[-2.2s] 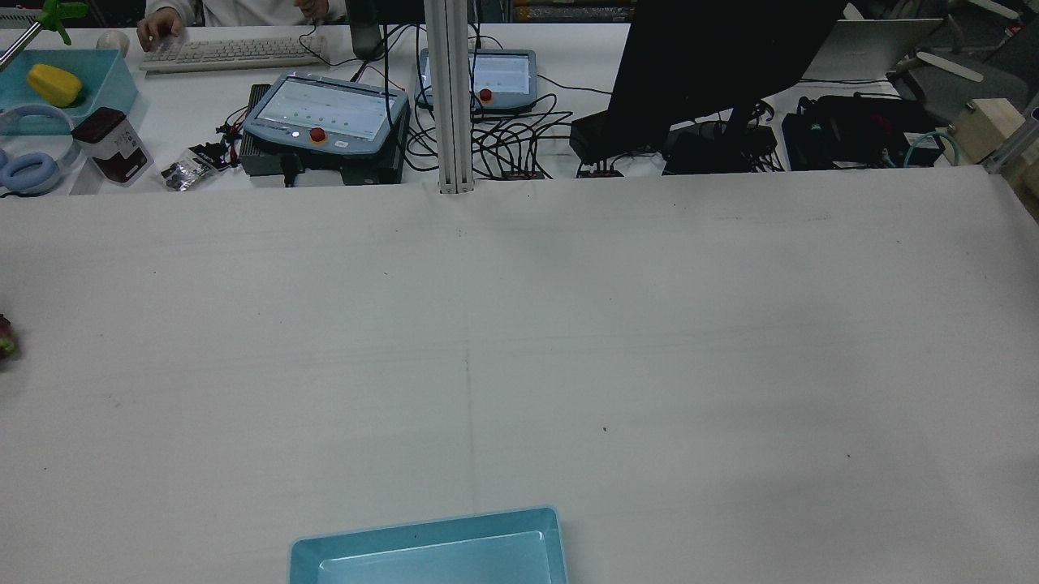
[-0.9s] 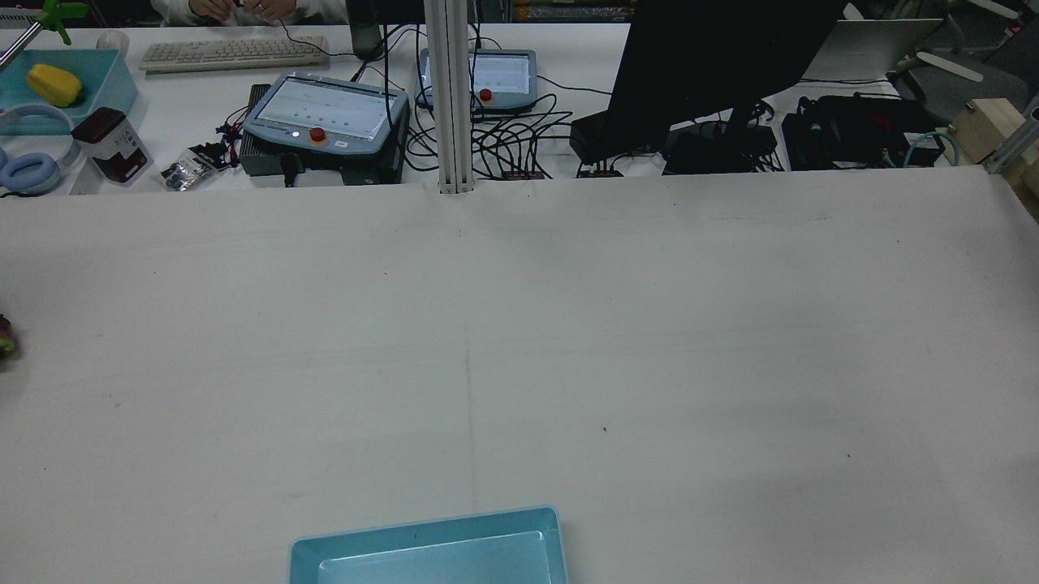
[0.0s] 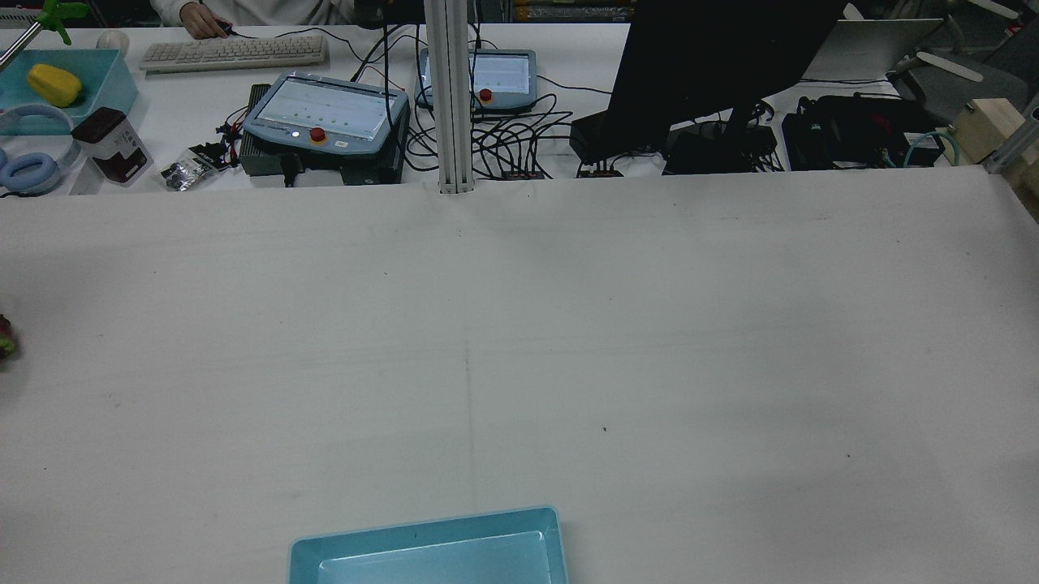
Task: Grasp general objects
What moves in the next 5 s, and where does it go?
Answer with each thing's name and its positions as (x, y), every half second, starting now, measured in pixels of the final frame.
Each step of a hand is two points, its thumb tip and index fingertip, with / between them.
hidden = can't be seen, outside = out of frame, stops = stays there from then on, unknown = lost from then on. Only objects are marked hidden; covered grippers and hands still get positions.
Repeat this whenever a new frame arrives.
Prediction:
white five-fingered robot hand: outside outside outside outside outside (0, 332)/(66, 275) (0, 324)/(28, 266) (0, 324)/(21, 264) (0, 324)/(24, 263) (0, 330)/(29, 270) (0, 335)/(34, 277)
human hand on the left: (224, 24)/(222, 36) (226, 24)/(226, 36) (224, 26)/(220, 37) (222, 26)/(218, 39) (220, 28)/(211, 42) (212, 30)/(197, 43) (154, 22)/(134, 27) (126, 43)/(103, 47) (132, 47)/(111, 46) (114, 34)/(96, 36) (92, 19)/(79, 25)
human hand on the right: outside (495, 10)/(526, 11) outside outside outside (299, 35)/(308, 44) (259, 16)/(258, 27) (240, 23)/(243, 38) stops

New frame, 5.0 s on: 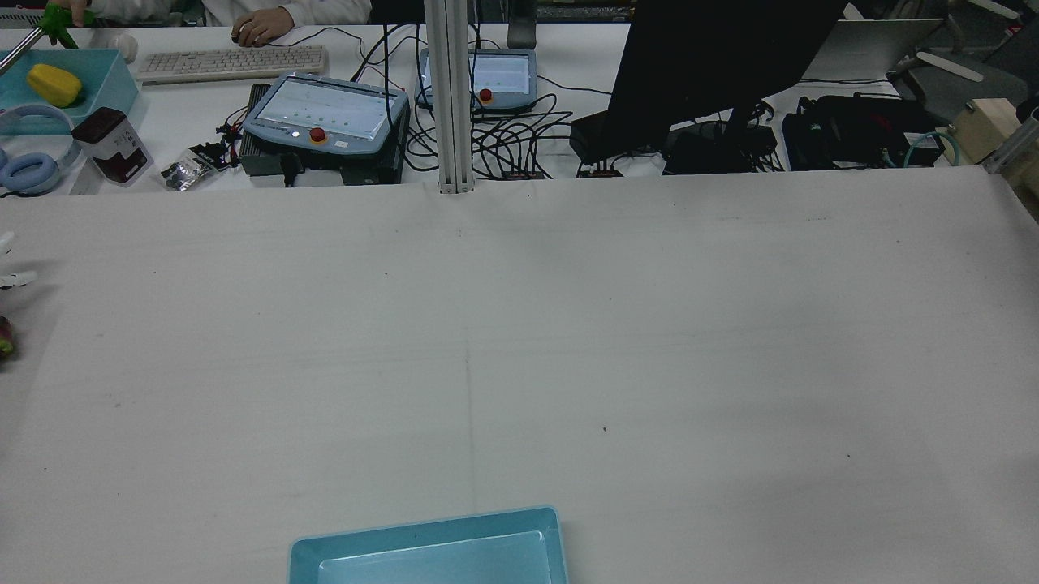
pink dragon fruit: (5, 336) (3, 334) hidden hidden hidden hidden hidden hidden hidden (85, 451) (179, 539)
white five-fingered robot hand: (0, 336)/(34, 277) (0, 339)/(27, 294) (0, 342)/(16, 310) outside outside outside outside outside outside (32, 492)/(129, 459) (112, 576)/(198, 560)

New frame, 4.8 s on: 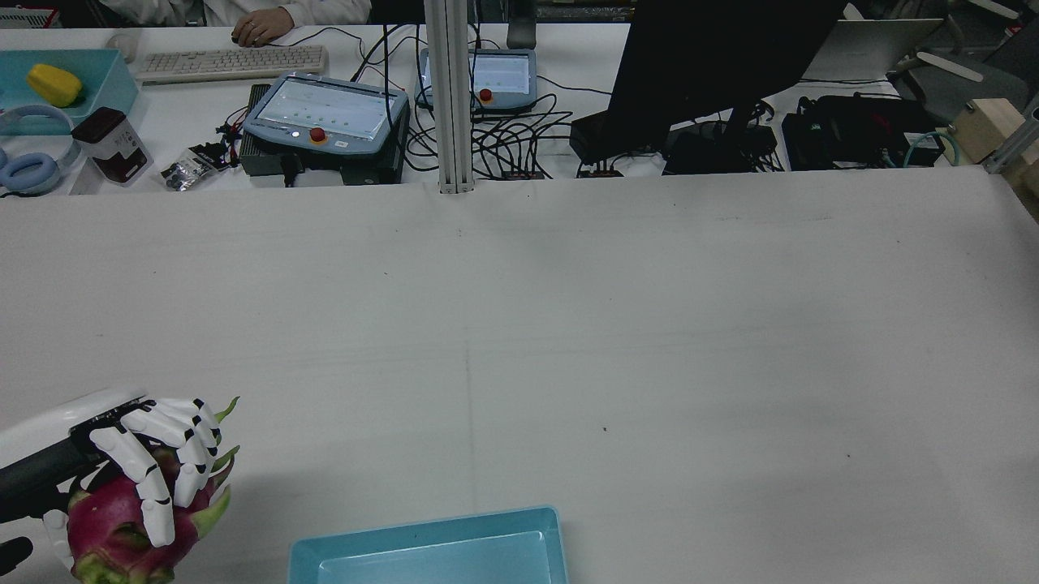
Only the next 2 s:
pink dragon fruit: (141, 514) (229, 571) (289, 578) (335, 581) (368, 581)
white five-fingered robot hand: (75, 569)/(162, 540) (160, 582)/(243, 582) (209, 582)/(290, 582) (251, 582)/(335, 582) (289, 582)/(376, 582)

